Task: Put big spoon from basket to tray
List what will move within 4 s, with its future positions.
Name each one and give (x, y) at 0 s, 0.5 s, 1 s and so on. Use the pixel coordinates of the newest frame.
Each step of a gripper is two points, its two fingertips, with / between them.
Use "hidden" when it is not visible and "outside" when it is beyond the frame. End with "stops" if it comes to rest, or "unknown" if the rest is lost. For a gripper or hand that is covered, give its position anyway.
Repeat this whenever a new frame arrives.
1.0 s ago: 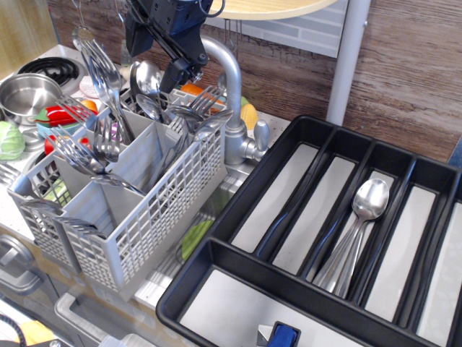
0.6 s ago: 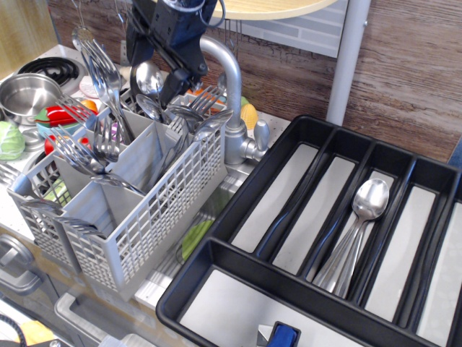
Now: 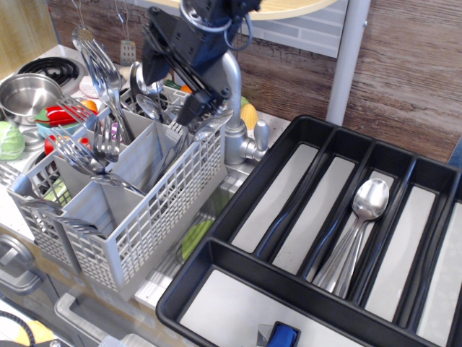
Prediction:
big metal spoon: (177, 142) (177, 142) (177, 142) (176, 144) (178, 126) (188, 79) (258, 98) (287, 140) (300, 190)
black robot gripper: (149, 84)/(181, 123) (174, 96)/(201, 135) (167, 103)/(187, 140) (170, 109)/(179, 123) (172, 82)/(179, 90) (173, 20)/(184, 24) (225, 30)/(237, 34) (258, 78)/(269, 83) (273, 134)/(284, 140)

